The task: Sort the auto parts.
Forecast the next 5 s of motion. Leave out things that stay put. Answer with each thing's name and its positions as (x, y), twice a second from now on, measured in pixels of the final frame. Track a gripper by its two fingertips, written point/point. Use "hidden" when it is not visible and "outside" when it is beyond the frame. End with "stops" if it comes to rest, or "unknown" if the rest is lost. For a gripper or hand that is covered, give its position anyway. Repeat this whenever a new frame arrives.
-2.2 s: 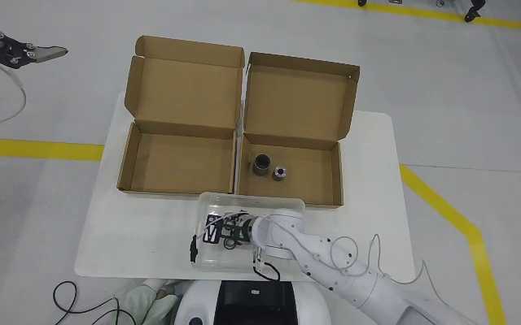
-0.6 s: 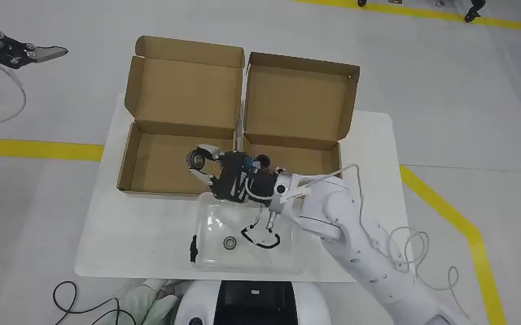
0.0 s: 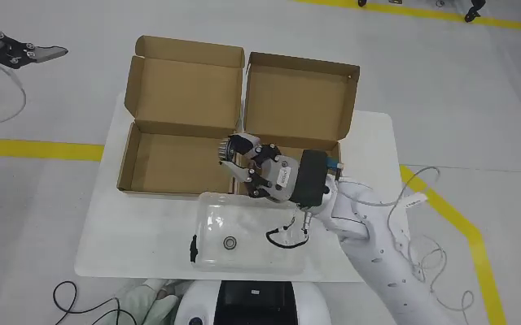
small metal gear: (226, 150) (274, 152) (275, 155) (243, 158) (218, 164) hidden hidden hidden hidden (209, 173) (209, 173)
robot's right gripper: (222, 161)/(224, 153) (267, 164)/(270, 156) (287, 169)/(290, 161) (238, 165)/(241, 159) (211, 170)/(213, 165) (200, 177)/(202, 173) (201, 172)/(203, 168) (196, 176)/(203, 163) (186, 172)/(195, 153) (184, 187)/(192, 164) (205, 228)/(210, 201)

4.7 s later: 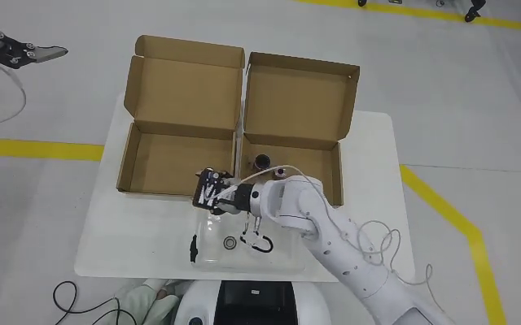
small metal gear: (230, 243) hidden hidden (230, 243) (230, 243) (230, 242) (225, 238) (215, 213) (222, 160) (238, 143) (248, 147)
robot's right gripper: (191, 203)/(199, 179) (214, 243)/(217, 217) (224, 259)/(223, 233) (230, 258)/(227, 232) (231, 261)/(227, 232) (229, 254)/(227, 237) (219, 245)/(219, 238) (209, 225)/(210, 217) (213, 169)/(216, 159) (240, 151)/(244, 140) (300, 154)/(304, 143)

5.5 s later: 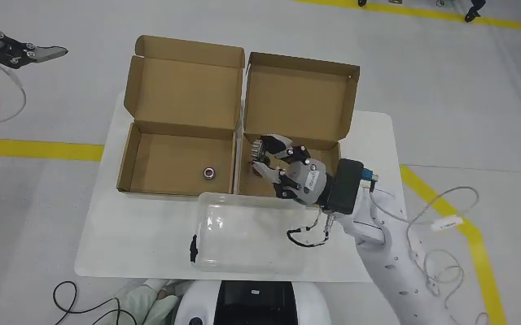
small metal gear: (258, 150) hidden hidden hidden hidden hidden (210, 182) stops
robot's right gripper: (253, 161)/(257, 151) (210, 155)/(213, 148) (207, 166)/(210, 161) (204, 171)/(206, 165) (199, 179)/(209, 158) (190, 175)/(211, 131) (210, 170)/(235, 124) (258, 170)/(289, 127) (312, 184)/(355, 151) (355, 191)/(408, 174) (388, 206)/(445, 197)

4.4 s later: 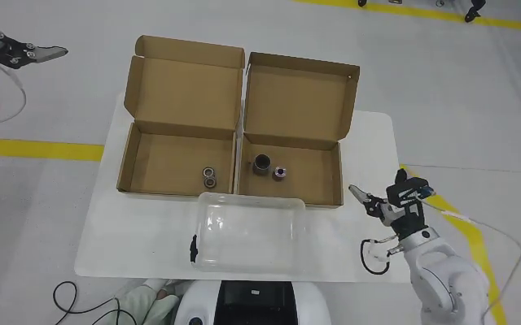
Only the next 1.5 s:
robot's right gripper: (347, 189)/(399, 170) (383, 204)/(439, 194) (402, 213)/(460, 209) (402, 213)/(460, 209)

